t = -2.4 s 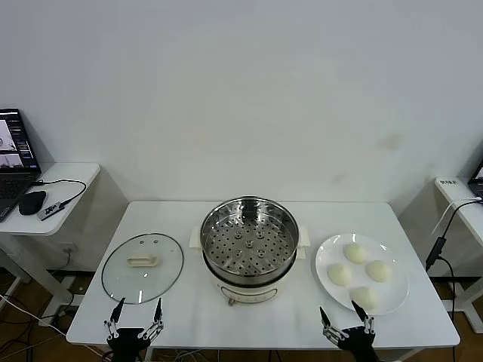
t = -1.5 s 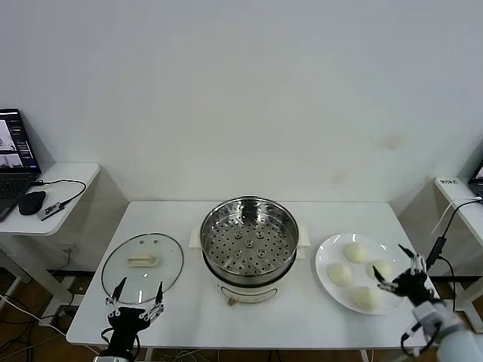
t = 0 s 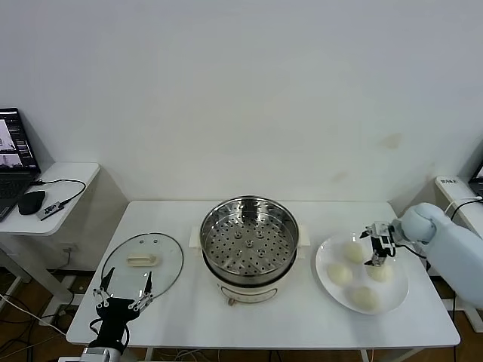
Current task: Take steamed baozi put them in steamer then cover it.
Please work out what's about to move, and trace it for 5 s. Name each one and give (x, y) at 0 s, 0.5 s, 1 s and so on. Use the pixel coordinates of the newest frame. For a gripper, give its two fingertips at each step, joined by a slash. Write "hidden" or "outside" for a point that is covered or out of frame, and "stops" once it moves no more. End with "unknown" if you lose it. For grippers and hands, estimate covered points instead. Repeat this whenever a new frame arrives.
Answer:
white steamed baozi: (355, 253) (355, 253) (355, 253) (358, 239) (336, 203) (286, 190) (249, 208) (244, 215) stops
robot's left gripper: (115, 266)/(152, 271) (115, 266)/(152, 271) (115, 267)/(152, 272) (117, 266)/(154, 271) (117, 264)/(153, 269) (110, 263)/(147, 269) (107, 262)/(144, 267) (105, 262)/(142, 266) (104, 261)/(142, 265) (105, 256)/(143, 261) (111, 255)/(149, 260)
robot's right gripper: (361, 239)/(364, 264) (357, 241)/(360, 264) (358, 247)/(361, 264) (361, 234)/(364, 251) (338, 192)/(341, 211) (280, 184)/(288, 202) (245, 202)/(259, 216) (238, 210)/(254, 219) (234, 209)/(258, 220) (254, 188)/(276, 206) (321, 200)/(333, 227)

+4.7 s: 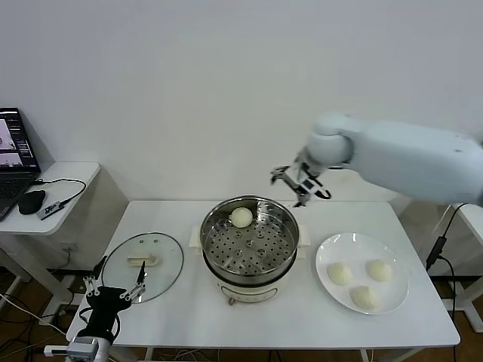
white steamed baozi: (340, 274) (340, 274) (340, 274) (340, 274) (339, 273) (338, 267) (337, 237) (306, 208) (256, 213) (228, 232) (221, 238)
robot's left gripper: (108, 255)/(145, 260) (111, 254)/(148, 260) (108, 256)/(145, 261) (105, 256)/(142, 262) (102, 256)/(140, 262) (102, 253)/(140, 259) (104, 250)/(142, 255) (103, 248)/(142, 253) (96, 245)/(136, 251) stops
robot's right gripper: (280, 186)/(299, 209) (337, 219)/(347, 247) (350, 253)/(358, 282) (349, 261)/(356, 288) (339, 263)/(345, 286) (338, 261)/(342, 280) (343, 229)/(347, 249) (305, 193)/(309, 214) (251, 207)/(255, 228) (227, 227)/(230, 247) (221, 227)/(225, 251)

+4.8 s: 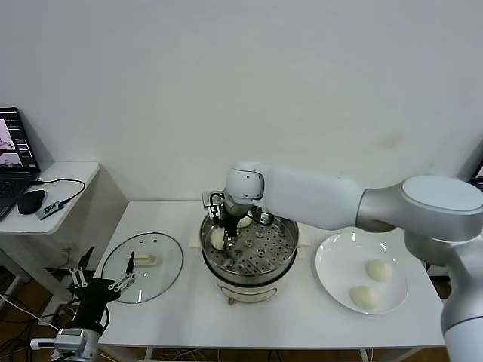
white steamed baozi: (365, 297) (365, 297) (365, 297) (365, 297) (365, 297) (365, 297) (365, 297) (365, 293) (362, 265) (339, 230) (297, 214)
robot's left gripper: (94, 245)/(134, 251) (94, 245)/(134, 250) (101, 245)/(140, 251) (107, 249)/(145, 255) (107, 250)/(145, 257) (102, 252)/(141, 258) (101, 251)/(140, 257) (101, 251)/(140, 256) (105, 248)/(143, 254) (105, 246)/(144, 252) (95, 250)/(136, 255)
robot's right gripper: (222, 230)/(225, 250) (226, 219)/(231, 245) (281, 211)/(290, 238) (342, 239)/(352, 269) (366, 276)/(377, 306) (365, 282)/(376, 311) (364, 286)/(372, 310) (365, 285)/(371, 304) (366, 262)/(371, 281) (347, 214)/(353, 234) (291, 202)/(300, 222)

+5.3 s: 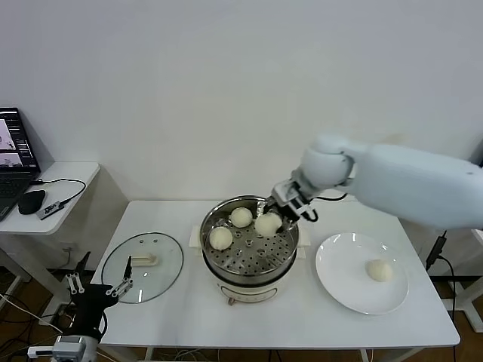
white steamed baozi: (268, 224) (255, 245) (247, 258) stops
robot's left gripper: (90, 250)/(131, 255) (87, 250)/(128, 254) (87, 251)/(128, 254) (87, 250)/(128, 253) (90, 244)/(131, 249) (101, 241)/(141, 247) (110, 246)/(149, 252) (106, 250)/(145, 257) (102, 251)/(141, 258) (100, 252)/(140, 258) (98, 253)/(138, 258)
robot's right gripper: (264, 217)/(275, 235) (243, 245)/(259, 258) (239, 254)/(257, 264) (233, 250)/(258, 265) (243, 229)/(269, 248) (305, 206)/(320, 234) (370, 232)/(379, 262) (390, 251)/(397, 278) (385, 257)/(391, 283) (378, 260)/(382, 282) (379, 261)/(382, 275)

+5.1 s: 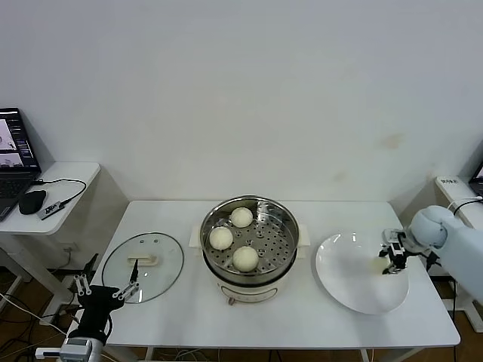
white steamed baozi: (381, 265) (356, 231) (324, 206) (281, 217) (266, 229) (263, 232) stops
robot's left gripper: (98, 252)/(138, 258) (103, 248)/(143, 255) (105, 248)/(145, 254) (101, 251)/(141, 256) (97, 252)/(138, 256) (97, 252)/(137, 256) (96, 249)/(136, 254) (107, 248)/(146, 254) (111, 248)/(150, 253) (109, 248)/(146, 256) (123, 254)/(144, 272)
robot's right gripper: (380, 258)/(383, 273) (370, 222)/(373, 239) (320, 197)/(323, 215) (278, 211)/(281, 229) (267, 223)/(268, 240) (264, 225)/(265, 242) (266, 212)/(267, 239) (274, 200)/(269, 229) (293, 179)/(272, 203) (362, 209)/(331, 218) (393, 260)/(360, 262)

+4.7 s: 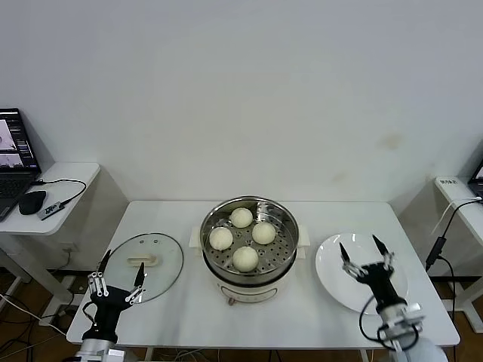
glass lid with cream handle: (143, 268) (143, 268) (143, 268) (143, 268) (143, 267) (143, 266) (141, 266) (128, 259) (142, 249) (162, 239) (204, 229)
robot's left gripper: (111, 250)/(144, 262) (133, 256)/(145, 275) (142, 247)/(146, 266) (142, 238)/(143, 257) (138, 232)/(140, 250) (138, 233)/(140, 246) (140, 244)/(140, 246) (127, 235)/(127, 237) (110, 223)/(111, 224) (153, 209)/(154, 211) (196, 200)/(197, 202)
robot's right gripper: (374, 236)/(343, 242) (402, 268)/(368, 268) (419, 283)/(383, 280) (424, 288)/(388, 284) (422, 291)/(386, 286) (420, 291)/(385, 287) (416, 289)/(381, 287) (409, 285)/(374, 284) (400, 284)/(366, 285) (394, 282)/(360, 283) (383, 277)/(351, 279)

